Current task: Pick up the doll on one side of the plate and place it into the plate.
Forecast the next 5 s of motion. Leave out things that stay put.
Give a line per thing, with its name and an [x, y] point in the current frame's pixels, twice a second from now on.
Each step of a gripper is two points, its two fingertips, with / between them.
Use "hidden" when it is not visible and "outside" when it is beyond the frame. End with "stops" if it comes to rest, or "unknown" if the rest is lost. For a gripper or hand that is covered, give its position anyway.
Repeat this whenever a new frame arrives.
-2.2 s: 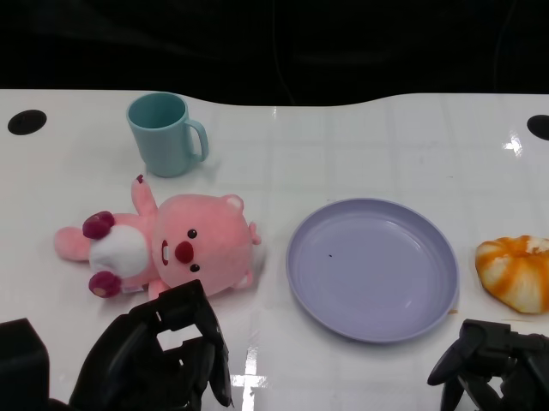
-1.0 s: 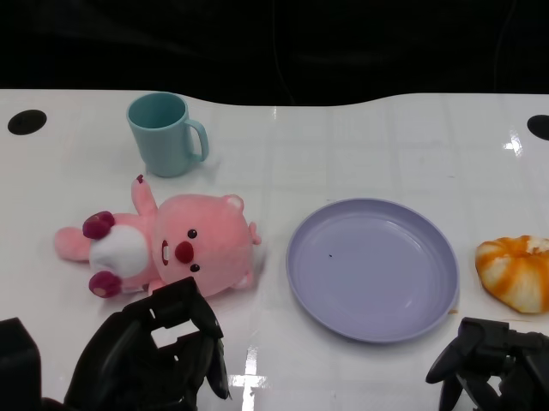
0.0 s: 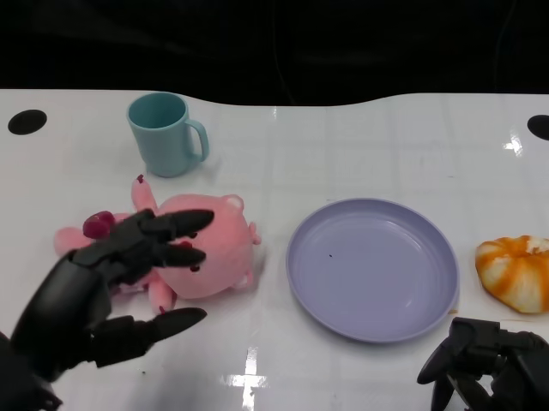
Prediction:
pink plush doll: [167, 247] [167, 247] [167, 247] [167, 247] [168, 243] [169, 236] [169, 232] [170, 237] [176, 234] [182, 221] [188, 208]
left gripper: [206, 313]/[214, 215] [177, 300]/[187, 185] [146, 285]/[163, 162] [136, 275]/[156, 171] [131, 272]/[151, 192] [133, 266]/[153, 202] [134, 260]/[153, 205] [141, 265]/[156, 210] [150, 264]/[163, 204] [154, 249]/[169, 189] [158, 234]/[175, 174]

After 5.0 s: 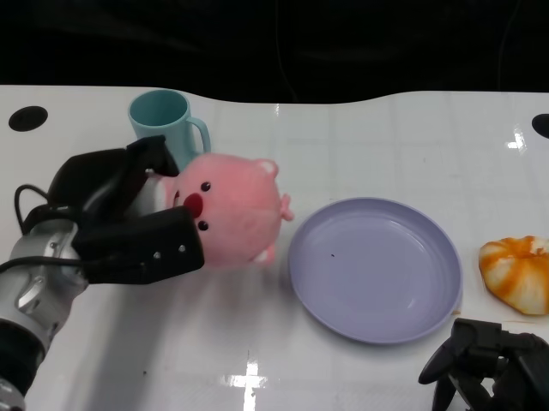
pink plush doll: [189, 207] [269, 199] [343, 203] [376, 229] [371, 256] [371, 261] stops
left gripper: [159, 233]/[176, 173] [236, 224]/[254, 164] [307, 228]/[324, 170] [334, 245]/[358, 176] [322, 251]/[363, 159] [306, 250]/[353, 147] [290, 259]/[331, 147] [273, 289]/[295, 169] [255, 300]/[272, 231] [236, 339]/[241, 293] [226, 395]/[218, 342]
right gripper: [434, 409]/[420, 382] [432, 409]/[419, 387] [431, 409]/[416, 391] [430, 409]/[414, 394] [431, 409]/[414, 394] [434, 409]/[419, 391] [438, 409]/[423, 388] stops

